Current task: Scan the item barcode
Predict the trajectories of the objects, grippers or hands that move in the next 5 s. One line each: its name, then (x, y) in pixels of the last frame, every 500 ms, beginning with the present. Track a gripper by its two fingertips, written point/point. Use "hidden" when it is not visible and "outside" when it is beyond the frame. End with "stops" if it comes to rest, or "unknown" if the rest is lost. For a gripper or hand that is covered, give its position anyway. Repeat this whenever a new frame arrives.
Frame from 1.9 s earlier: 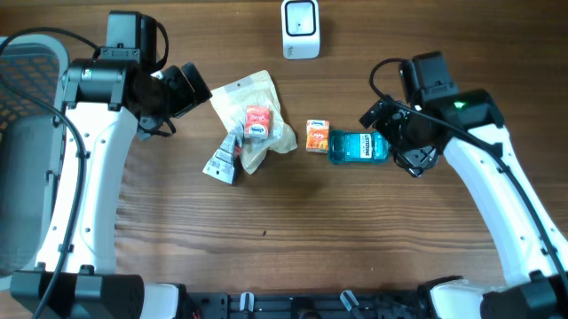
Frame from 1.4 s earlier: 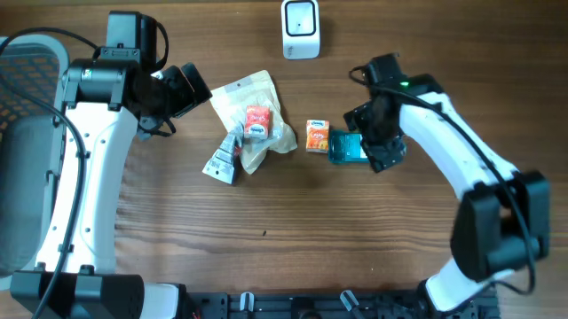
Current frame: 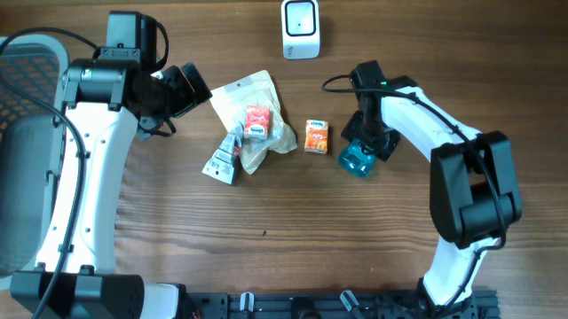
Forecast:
teal mouthwash bottle: (363, 152) (335, 93) (307, 34) (394, 44) (481, 54) (514, 79) (533, 108) (553, 137) (556, 143) stops
robot's right gripper: (353, 140)/(377, 153) (337, 96)/(363, 104) (293, 28)/(321, 28) (288, 20)/(315, 22) (453, 14)/(478, 31) (566, 106)/outside outside (359, 61)/(371, 65) (315, 130)/(325, 131) (341, 134)/(364, 134) (310, 133)/(332, 133)

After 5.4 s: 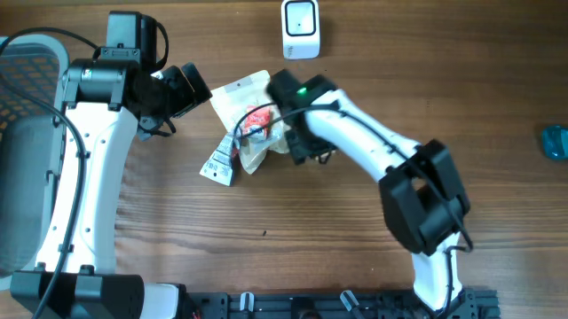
orange tissue pack: hidden hidden hidden (312, 143) (312, 143) (311, 119) (309, 95) hidden hidden hidden hidden
robot's right gripper: (305, 156)/(327, 146) (312, 150)/(319, 147) (306, 129)/(306, 129) (347, 129)/(362, 134) (314, 144)/(333, 147) (315, 127)/(316, 128) (315, 94)/(315, 95) (302, 81)/(302, 82) (312, 97)/(314, 98) (349, 31)/(350, 31) outside

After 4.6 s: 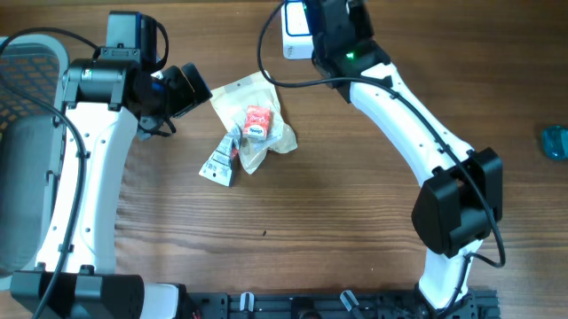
teal mouthwash bottle: (556, 143) (556, 143) (556, 143) (556, 143) (556, 143) (556, 143) hidden hidden hidden hidden (563, 164)
orange tissue pack: hidden hidden (333, 4) (450, 59) (492, 108) (490, 105) (485, 101) hidden hidden (547, 133) (547, 133)
robot's right gripper: (347, 8)/(348, 7) (308, 9)/(309, 8) (305, 8)/(307, 6) (470, 84)/(471, 84) (501, 109)/(502, 111) (492, 93)/(505, 128) (446, 83)/(446, 83) (476, 91)/(477, 91) (527, 116)/(527, 117) (393, 32)/(425, 37) (261, 123)/(295, 130)

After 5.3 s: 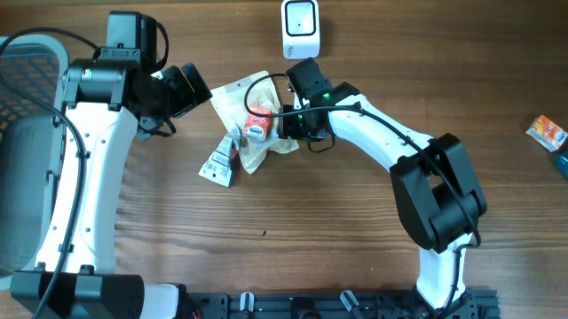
red tissue pack: (257, 122) (295, 123) hidden (299, 119) (299, 119) (299, 117) (298, 115) hidden (313, 105) (298, 102) (291, 101)
white plastic pouch: (254, 119) (287, 124) (289, 124) (289, 124) (289, 124) (289, 124) (292, 122) (297, 116) (299, 114) (287, 110) (282, 108)
black and red packet with white back: (222, 157) (222, 157) (222, 157) (222, 157) (245, 157) (251, 156) (273, 137) (330, 91) (387, 89) hidden (375, 125)
robot's left gripper: (163, 120)/(205, 93) (163, 120)/(205, 93) (163, 120)/(205, 93) (171, 159)/(213, 137) (234, 164)/(265, 156) (190, 136)/(218, 119) (158, 162)/(188, 139) stops
robot's right gripper: (277, 130)/(297, 132) (311, 122)/(332, 121) (231, 145)/(259, 147) (290, 101)/(326, 108) (293, 104)/(326, 109) (283, 114)/(314, 112) (243, 154)/(262, 149) (316, 119)/(317, 119) (387, 102)/(388, 102) (325, 136)/(339, 134) (367, 94)/(395, 94)

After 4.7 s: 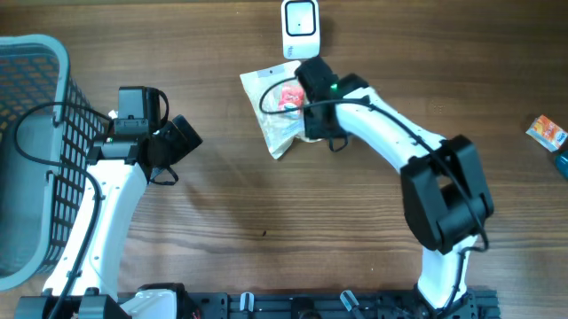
black and red packet with white back: hidden (375, 125) (369, 127) (343, 99) (326, 65) hidden hidden hidden (559, 127) stops
robot's right gripper: (318, 130)/(332, 129) (359, 116)/(383, 114) (367, 118)/(376, 116) (344, 82)/(345, 82) (324, 34)/(325, 34) outside (377, 5)/(378, 5) outside outside (284, 87)/(305, 92) (293, 108)/(312, 111)

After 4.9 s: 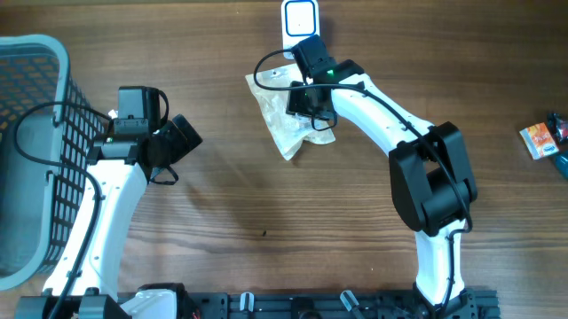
red tissue pack: hidden (311, 107) (309, 108) (308, 107) (312, 105) (308, 94) (299, 77) (318, 90) (354, 113) hidden hidden
white plastic pouch: (289, 110) (300, 116) (298, 116) (296, 117) (297, 117) (297, 117) (296, 117) (302, 119) (311, 122) (309, 123) (299, 126)
robot's right gripper: (291, 107)/(310, 110) (325, 92)/(347, 95) (312, 106)/(326, 112) (320, 103)/(320, 104) (319, 99)/(329, 107) (313, 108)/(321, 112) (302, 85)/(302, 85) (330, 110)/(331, 111) (344, 95)/(376, 101) (346, 115)/(365, 112) (320, 99)/(322, 99)

